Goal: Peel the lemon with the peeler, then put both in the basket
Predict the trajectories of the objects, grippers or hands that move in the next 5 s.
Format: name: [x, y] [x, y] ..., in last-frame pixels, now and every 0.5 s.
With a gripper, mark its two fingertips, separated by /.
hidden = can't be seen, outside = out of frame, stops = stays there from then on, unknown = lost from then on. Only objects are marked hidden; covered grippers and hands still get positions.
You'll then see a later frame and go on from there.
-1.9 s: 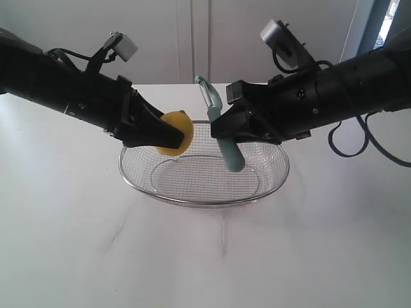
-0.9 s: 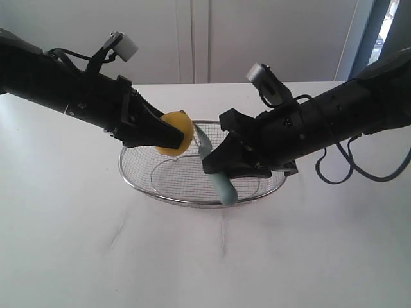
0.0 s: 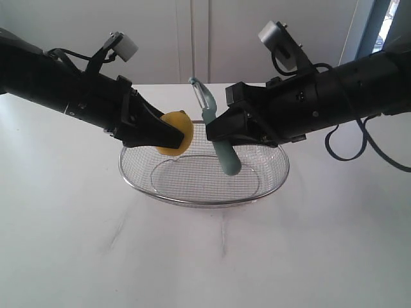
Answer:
teal peeler: [215, 128] [216, 143] [214, 157] [211, 160] [209, 155] [211, 140] [216, 135] [214, 165] [209, 179] [207, 171] [207, 155]
robot's right gripper: [203, 136]/[216, 141] [204, 147]/[217, 154] [202, 167]/[215, 175] [190, 182]/[202, 189] [193, 175]/[206, 182] [200, 134]/[213, 141] [203, 135]/[216, 141] [204, 174]/[217, 180] [194, 188]/[207, 194] [192, 179]/[205, 186] [196, 159]/[208, 167]

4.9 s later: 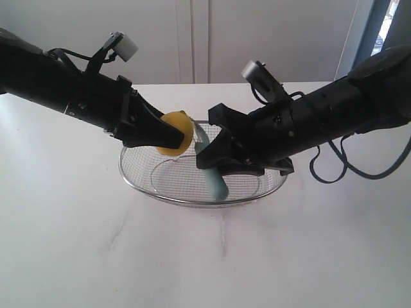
teal peeler: [207, 159] [210, 138] [212, 127] [217, 121] [229, 101] [248, 70] [253, 53] [240, 90] [229, 135] [231, 155] [231, 159]
robot's right gripper: [195, 165]/[207, 173] [198, 136]/[211, 143] [198, 133]/[211, 139] [203, 135]/[217, 140] [217, 111]/[231, 113] [241, 87]/[256, 85] [243, 50]/[258, 49] [233, 94]/[247, 94] [215, 144]/[228, 143] [224, 165]/[236, 162] [224, 171]/[236, 168]

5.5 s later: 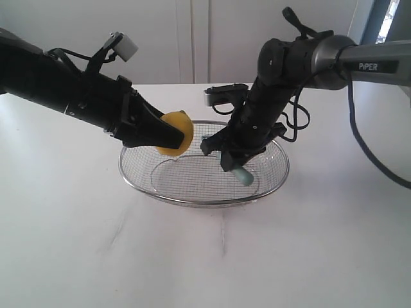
teal peeler: [229, 161] [227, 170] [223, 174] stops
robot's right gripper: [223, 169]/[235, 166] [223, 176]/[237, 173] [216, 177]/[242, 171] [218, 166]/[240, 160] [231, 162]/[231, 162] [231, 161]/[231, 161] [236, 155]/[236, 155] [274, 143]/[275, 143] [331, 148]/[331, 148] [361, 146]/[361, 146] [361, 146]/[361, 146]

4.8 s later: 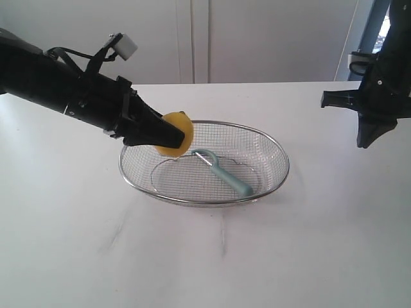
yellow lemon: [174, 134] [167, 136] [159, 138] [147, 137] [159, 144] [175, 161] [180, 168] [185, 168] [189, 169] stops
robot's left gripper: [169, 127]/[186, 142] [160, 134]/[180, 145] [153, 125]/[179, 144] [139, 117]/[170, 136] [153, 133]/[184, 149] [168, 150]/[199, 161] [170, 164]/[199, 174] [165, 162]/[204, 176] [167, 154]/[207, 168] [176, 136]/[196, 143] [175, 133]/[177, 134]
robot's right gripper: [361, 146]/[361, 146] [361, 146]/[361, 146] [361, 146]/[361, 146] [357, 137]/[357, 137] [353, 126]/[353, 126] [351, 120]/[352, 120] stops

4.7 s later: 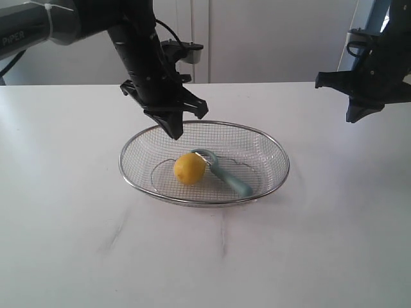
robot's left gripper: [183, 135]/[185, 136] [160, 127]/[162, 128] [103, 107]/[105, 108] [75, 92]/[77, 92] [61, 66]/[63, 66] [24, 85]/[27, 86] outside outside outside outside outside

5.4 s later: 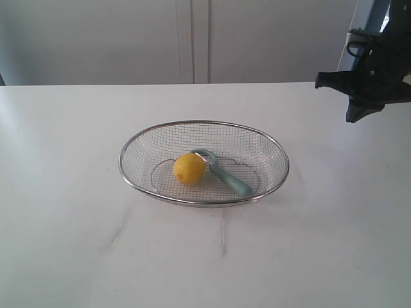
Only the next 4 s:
robot's right gripper: [351, 120]/[351, 120] [351, 120]/[351, 120] [351, 120]/[351, 120] [351, 120]/[351, 120] [352, 118]/[352, 118] [398, 32]/[398, 32] outside outside outside

